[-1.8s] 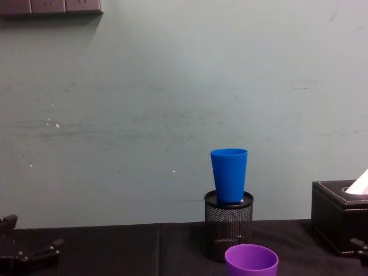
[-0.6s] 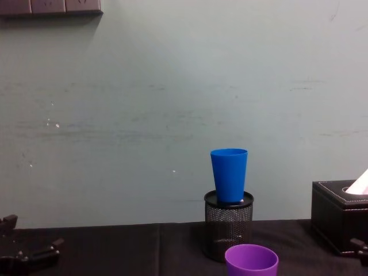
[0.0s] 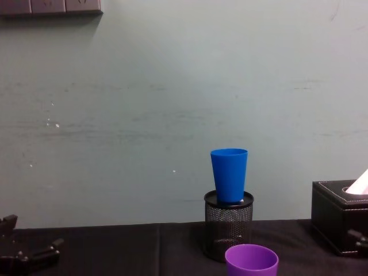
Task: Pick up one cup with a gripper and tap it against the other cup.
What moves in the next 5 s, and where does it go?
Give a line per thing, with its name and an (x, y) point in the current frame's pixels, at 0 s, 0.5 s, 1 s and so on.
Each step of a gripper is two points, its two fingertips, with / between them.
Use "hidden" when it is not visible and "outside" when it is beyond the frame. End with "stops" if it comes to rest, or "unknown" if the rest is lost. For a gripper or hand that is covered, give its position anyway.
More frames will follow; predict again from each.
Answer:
purple plastic cup: (251, 268) (251, 268) (251, 268) (251, 268) (251, 268) (251, 268) (251, 268) (249, 268) (250, 263) (253, 243) (254, 207)
robot's right gripper: (352, 236)/outside (346, 226)/outside outside/(337, 263) outside/(294, 264) outside/(271, 258) outside/(258, 251) outside/(257, 252) (227, 275)/(253, 254) (229, 273)/(253, 253) (230, 244)/(254, 225) (232, 189)/(256, 176)

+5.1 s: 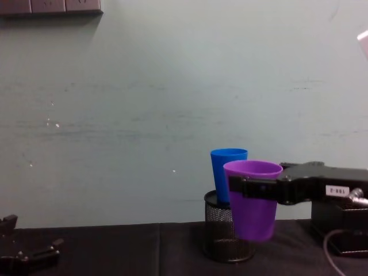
purple plastic cup: (253, 199) (250, 190) (250, 190) (250, 190) (250, 190) (250, 190) (249, 190) (249, 193) (249, 196) (247, 195) (243, 192)
robot's right gripper: (231, 182)/(256, 170) (228, 173)/(252, 162) (228, 173)/(252, 162) (228, 173)/(252, 162) (228, 173)/(252, 162) (228, 173)/(252, 162) (228, 173)/(252, 162) (228, 173)/(252, 162) (228, 173)/(252, 162) (228, 190)/(252, 181) (224, 177)/(248, 170)

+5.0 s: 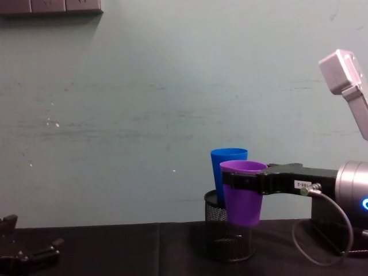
purple plastic cup: (243, 191) (244, 185) (244, 179) (242, 175) stops
robot's right gripper: (224, 176)/(248, 169) (227, 170)/(251, 164) (225, 163)/(249, 158) (223, 158)/(246, 154) stops

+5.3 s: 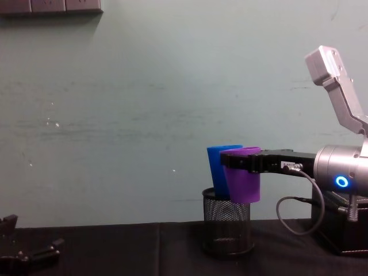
purple plastic cup: (241, 174) (241, 174) (241, 174) (240, 175) (242, 197) (252, 246) (251, 260) (250, 267) (254, 271) stops
robot's right gripper: (223, 158)/(246, 154) (223, 158)/(246, 154) (223, 158)/(246, 154) (220, 158)/(244, 154) (223, 165)/(247, 160) (229, 228)/(254, 215) (228, 264)/(254, 247) (227, 269)/(253, 252) (225, 271)/(256, 251) (223, 272)/(258, 249) (237, 216)/(274, 197)

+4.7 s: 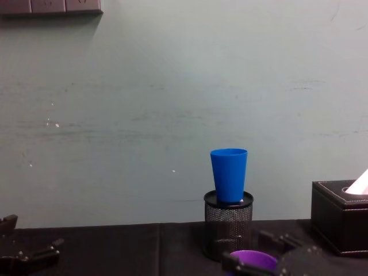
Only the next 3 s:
robot's right gripper: (223, 262)/(259, 239) (252, 193)/(292, 179) (282, 231)/(326, 220) (283, 239)/(326, 227) stops

